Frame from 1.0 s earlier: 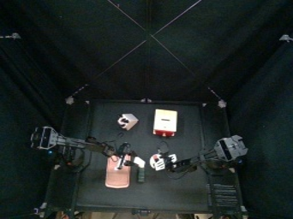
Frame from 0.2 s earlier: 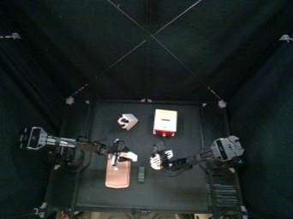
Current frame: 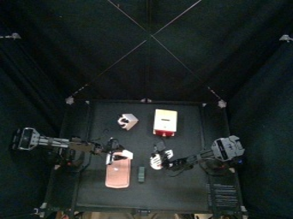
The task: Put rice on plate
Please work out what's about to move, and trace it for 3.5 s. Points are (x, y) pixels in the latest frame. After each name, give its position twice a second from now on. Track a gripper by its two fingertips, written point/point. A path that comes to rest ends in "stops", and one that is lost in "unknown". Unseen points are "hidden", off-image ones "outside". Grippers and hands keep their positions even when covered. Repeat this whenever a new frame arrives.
white rice block: (127, 155) (117, 161) (119, 165) (119, 165) (118, 166) stops
robot's left gripper: (127, 152)/(125, 161) (119, 159)/(116, 167) (121, 162)/(118, 170) stops

